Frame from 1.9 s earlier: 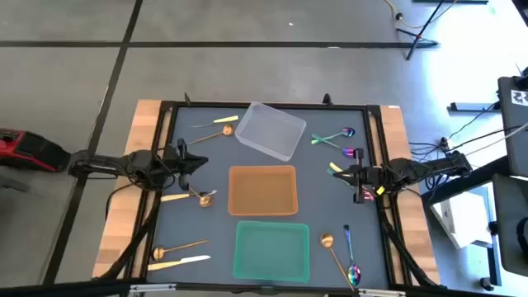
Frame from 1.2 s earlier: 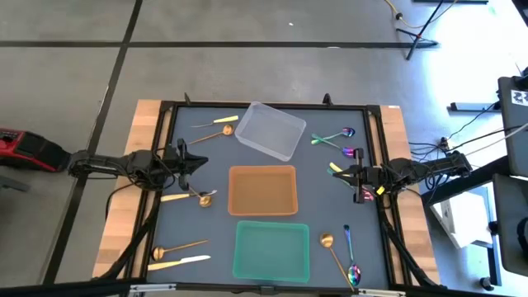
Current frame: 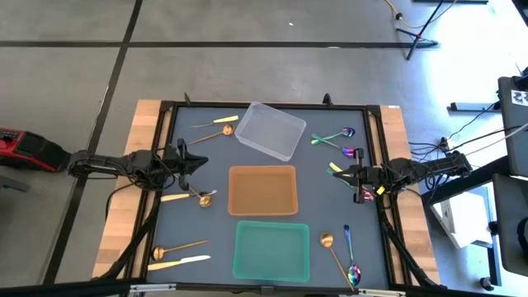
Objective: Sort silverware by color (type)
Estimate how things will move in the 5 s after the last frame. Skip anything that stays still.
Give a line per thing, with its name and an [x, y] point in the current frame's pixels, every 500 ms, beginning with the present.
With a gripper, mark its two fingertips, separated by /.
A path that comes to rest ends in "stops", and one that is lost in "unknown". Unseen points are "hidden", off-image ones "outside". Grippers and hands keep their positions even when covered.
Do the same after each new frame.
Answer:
yellow-handled knife: [349, 177] [349, 177] [349, 177] [349, 177] [349, 177] [349, 177] hidden hidden hidden hidden [277, 130]
robot's left gripper: [208, 159]/[208, 160] [208, 159]/[208, 160] [207, 159]/[208, 159] [198, 148]/[198, 149] [197, 153]/[197, 153] [198, 153]/[198, 154] stops
robot's right gripper: [333, 176]/[333, 176] [334, 176]/[334, 176] [333, 157]/[333, 157] [336, 156]/[336, 156] [343, 169]/[348, 165] [341, 174]/[345, 169] [341, 172]/[342, 170] [325, 149]/[326, 149] [282, 123]/[283, 122] [277, 119]/[278, 117] [273, 125]/[276, 120]

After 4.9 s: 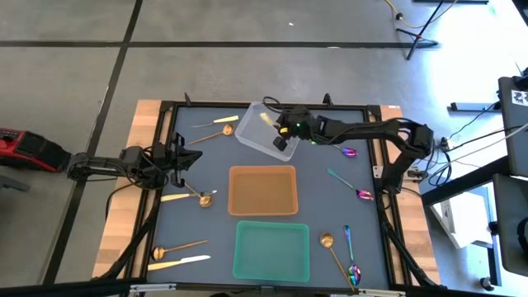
iridescent spoon with teal handle: [352, 186] [352, 186] [352, 186] [352, 186] [352, 186] [351, 185] [342, 180] [333, 176] hidden hidden [260, 199]
robot's right gripper: [274, 125]/[276, 121] [282, 140]/[286, 132] [323, 158]/[328, 150] [341, 179]/[345, 171] [350, 185]/[354, 178] [347, 187]/[349, 182] [345, 184]/[345, 183] [332, 176]/[332, 175] [281, 174]/[281, 174] [270, 189]/[270, 188] [274, 195]/[274, 187]

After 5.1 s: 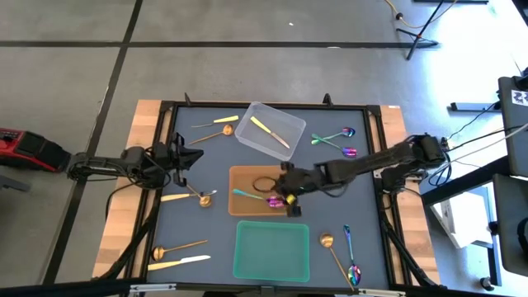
yellow-handled knife: [217, 121] [217, 121] [217, 121] [217, 121] [217, 123] [217, 126] [217, 126] [216, 125] [214, 123] [212, 109] [232, 109]
robot's left gripper: [203, 151]/[203, 153] [204, 134]/[208, 142] [207, 125]/[212, 130] [209, 123]/[215, 127] [212, 113]/[216, 118] [215, 118]/[218, 124] [217, 122]/[219, 127] [218, 125]/[219, 130] [217, 124]/[217, 125] [213, 106]/[214, 108] [237, 106]/[238, 108]
robot's right gripper: [273, 202]/[271, 192] [284, 198]/[281, 187] [281, 179]/[280, 167] [280, 175]/[280, 164] [280, 167]/[281, 156] [280, 157]/[283, 146] [280, 156]/[283, 145] stops

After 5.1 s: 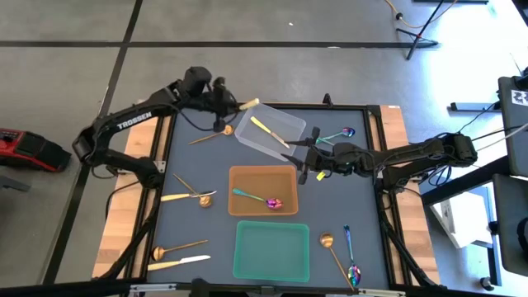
yellow-handled knife: [238, 110] [252, 115] [262, 129] [269, 139] [268, 144] stops
robot's left gripper: [242, 108]/[242, 111] [261, 112]/[261, 115] [268, 128]/[268, 131] [266, 130]/[265, 136] [243, 146]/[243, 154] [245, 179]/[245, 187] [260, 186]/[260, 194] [248, 178]/[249, 187] [220, 192]/[221, 201] [209, 214]/[210, 223] [211, 231]/[211, 242]
robot's right gripper: [281, 153]/[284, 142] [287, 143]/[290, 133] [287, 142]/[289, 132] [286, 141]/[288, 132] [281, 157]/[282, 147] [280, 179]/[280, 168] [282, 188]/[282, 177] [283, 192]/[284, 181] [286, 208]/[287, 196] [292, 221]/[290, 210] [305, 177]/[310, 168]

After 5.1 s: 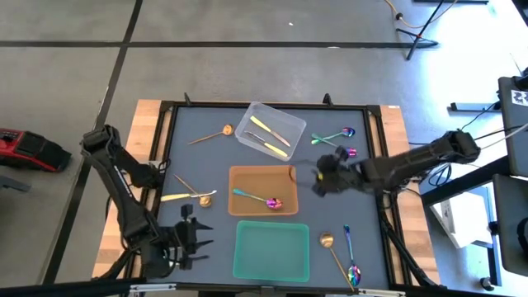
iridescent spoon with green handle: [336, 146] [336, 146] [336, 146] [334, 144] [316, 153] [291, 171] [279, 183] [263, 188] stops
robot's left gripper: [214, 230]/[214, 241] [228, 208]/[230, 216] [236, 201]/[237, 210] [236, 201]/[238, 210] [237, 201]/[239, 210] [237, 202]/[239, 210] [237, 204]/[239, 212] [237, 204]/[238, 212] [237, 206]/[238, 214] [240, 205]/[241, 214] [237, 228]/[236, 237]
robot's right gripper: [313, 169]/[318, 161] [327, 149]/[333, 143] [328, 146]/[334, 140] [330, 144]/[330, 143] [310, 147]/[310, 147] [284, 169]/[284, 168] [273, 184]/[273, 184] [275, 188]/[275, 179] [297, 209]/[296, 197] [298, 219]/[297, 207] [321, 253]/[320, 245]

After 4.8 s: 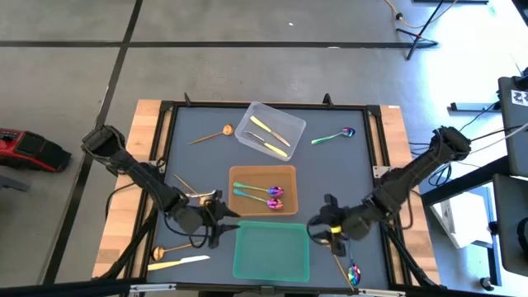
gold spoon: [337, 259] [337, 259] [337, 259] [337, 259] [333, 252] [330, 247] [325, 244] [295, 238] [274, 249] [273, 251] [271, 243]
robot's left gripper: [240, 219]/[240, 228] [240, 239]/[238, 249] [246, 254]/[244, 263] [245, 255]/[243, 265] [245, 255]/[243, 265] [245, 255]/[243, 265] [235, 264]/[232, 275] [243, 242]/[241, 253] [234, 246]/[232, 256] [232, 238]/[231, 249] [233, 237]/[232, 248]
robot's right gripper: [311, 237]/[311, 227] [326, 275]/[325, 268] [335, 261]/[337, 255] [329, 255]/[332, 249] [324, 245]/[324, 245] [320, 240]/[320, 240] [316, 238]/[316, 238] [285, 236]/[285, 236] [264, 249]/[264, 249] [262, 249]/[262, 249] [261, 245]/[261, 245]

